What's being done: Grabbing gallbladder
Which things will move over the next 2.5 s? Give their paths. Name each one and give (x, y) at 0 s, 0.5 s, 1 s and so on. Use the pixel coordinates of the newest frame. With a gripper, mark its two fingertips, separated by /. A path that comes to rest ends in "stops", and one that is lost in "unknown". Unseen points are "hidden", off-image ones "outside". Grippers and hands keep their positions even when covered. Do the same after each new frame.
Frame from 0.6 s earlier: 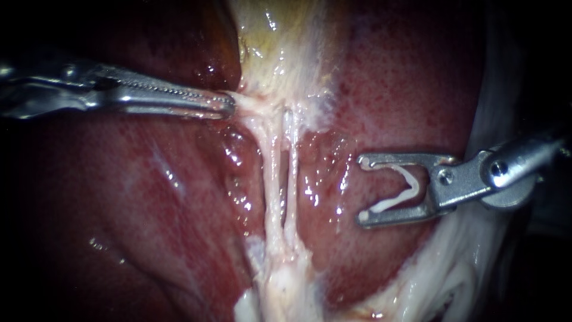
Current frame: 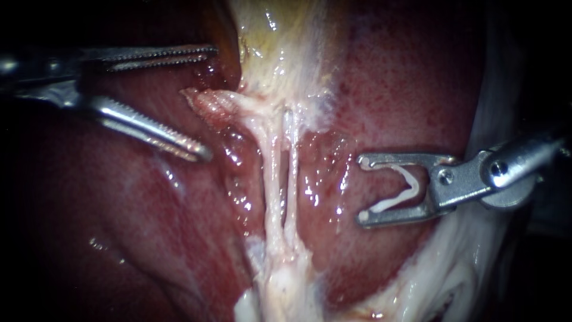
left gripper: (217, 50)/(210, 157) (224, 55)/(219, 151) (243, 81)/(233, 161) (243, 102)/(244, 123) (225, 103)/(224, 116) (215, 95)/(217, 108)

